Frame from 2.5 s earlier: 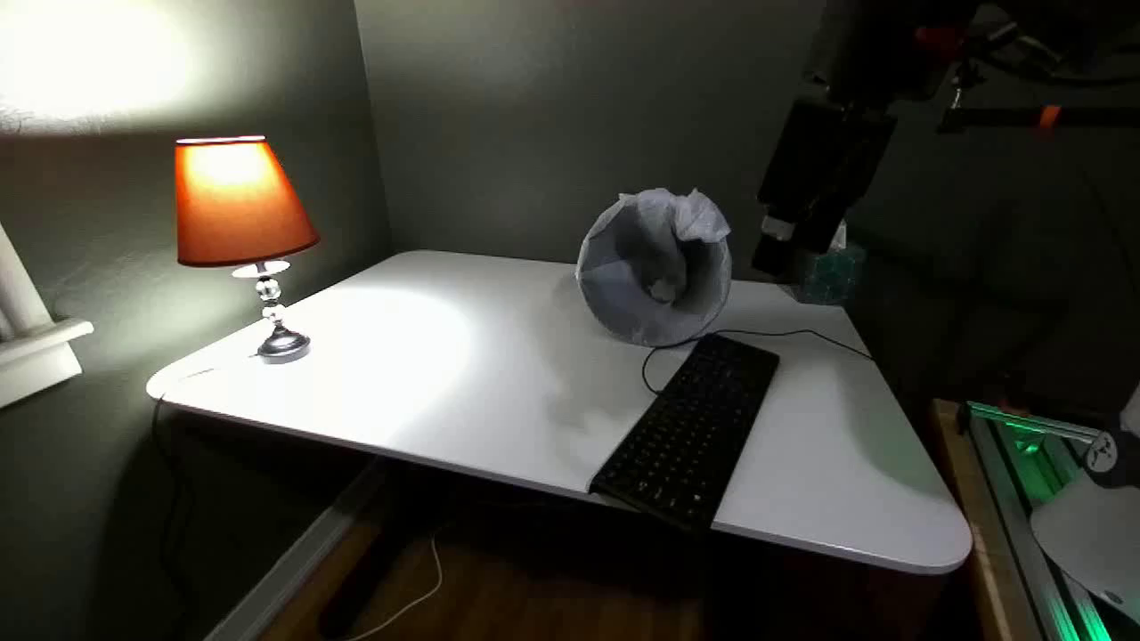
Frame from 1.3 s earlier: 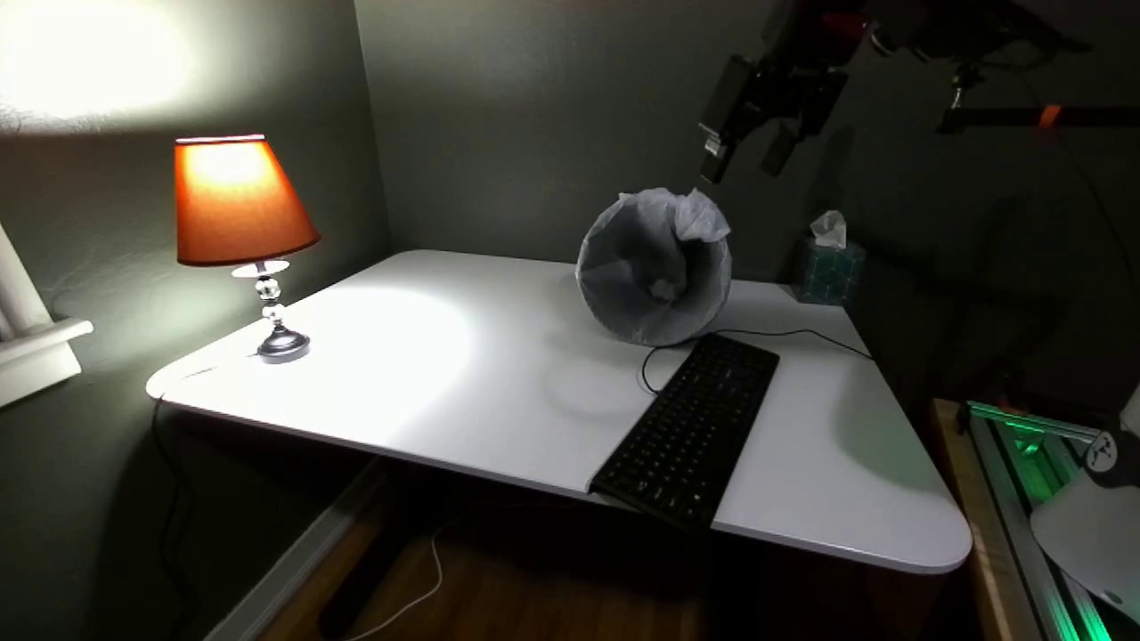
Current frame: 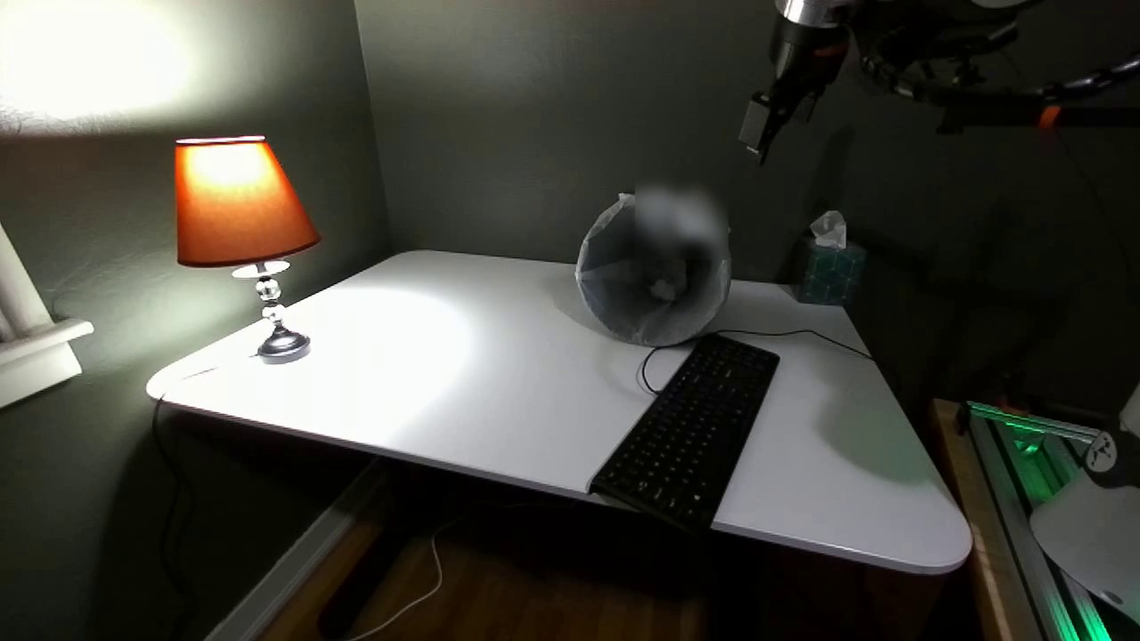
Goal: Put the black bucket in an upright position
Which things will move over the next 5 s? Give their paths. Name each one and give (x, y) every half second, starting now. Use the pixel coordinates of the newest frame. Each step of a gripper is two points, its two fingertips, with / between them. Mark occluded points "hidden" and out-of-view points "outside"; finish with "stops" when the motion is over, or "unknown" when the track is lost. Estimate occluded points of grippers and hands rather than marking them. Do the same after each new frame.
gripper: (798, 118)/(757, 159) (799, 93)/(763, 145) (777, 120)/(742, 166) (759, 149)/(723, 191) (744, 171)/(708, 212) (738, 176)/(702, 215) (735, 178)/(699, 217) (727, 194)/(689, 229) (711, 205)/(682, 231) (696, 218)/(689, 224) (695, 218)/(694, 220)

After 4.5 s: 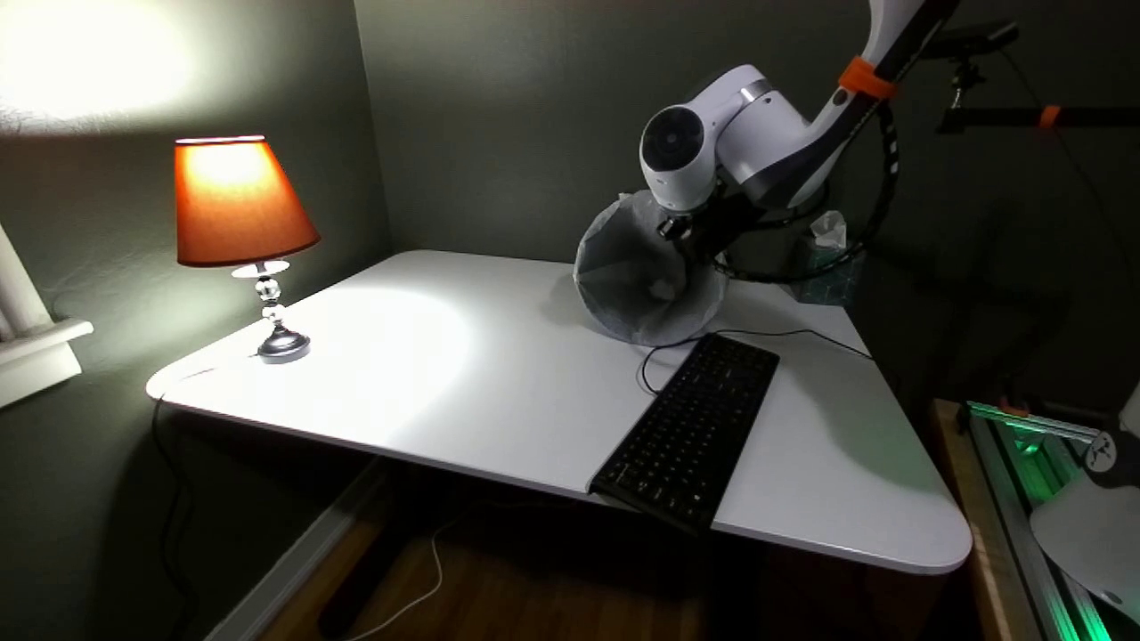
black bucket with white liner: (650, 265) (645, 261) (647, 253) (645, 229) (641, 218) (641, 214) (645, 220) (647, 223) (647, 227) (648, 235) (648, 242)
gripper: (697, 217)/(688, 225) (695, 218)/(693, 220) (701, 210)/(699, 212) (705, 190)/(703, 191) (707, 187)/(705, 187) (714, 178)/(711, 178) (720, 184)/(717, 184) (723, 185)/(720, 185) (722, 191)/(720, 190) (720, 196)/(717, 195) (719, 204)/(717, 203)

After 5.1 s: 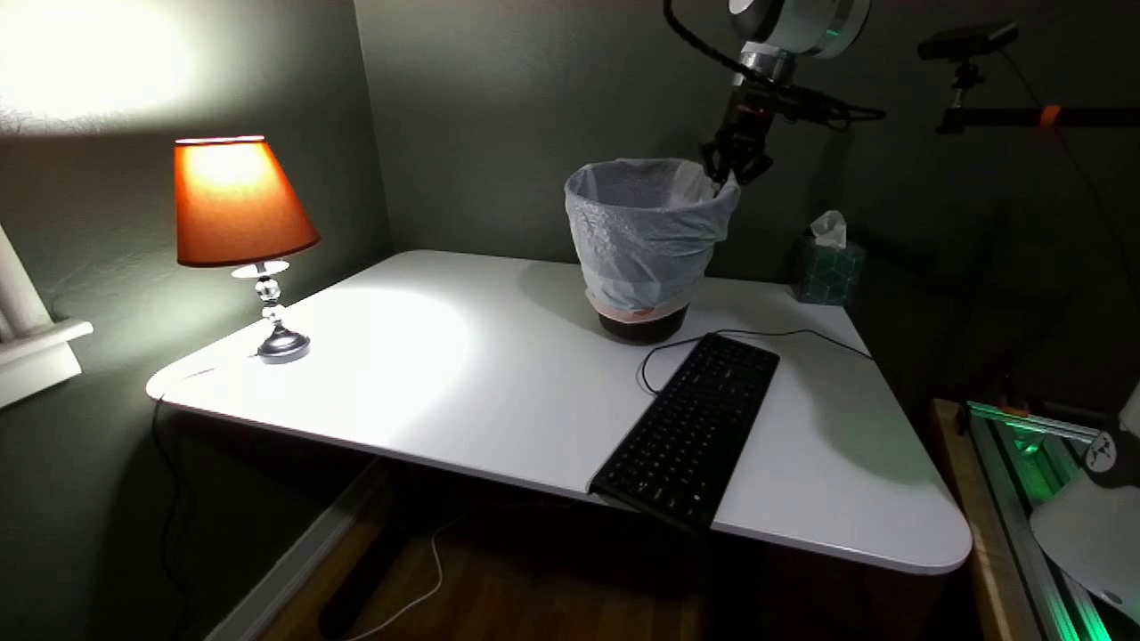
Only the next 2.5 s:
gripper: (720, 206)/(718, 206) (720, 213)/(717, 212) (728, 202)/(703, 196) (739, 171)/(697, 162) (743, 131)/(700, 133) (751, 104)/(704, 111)

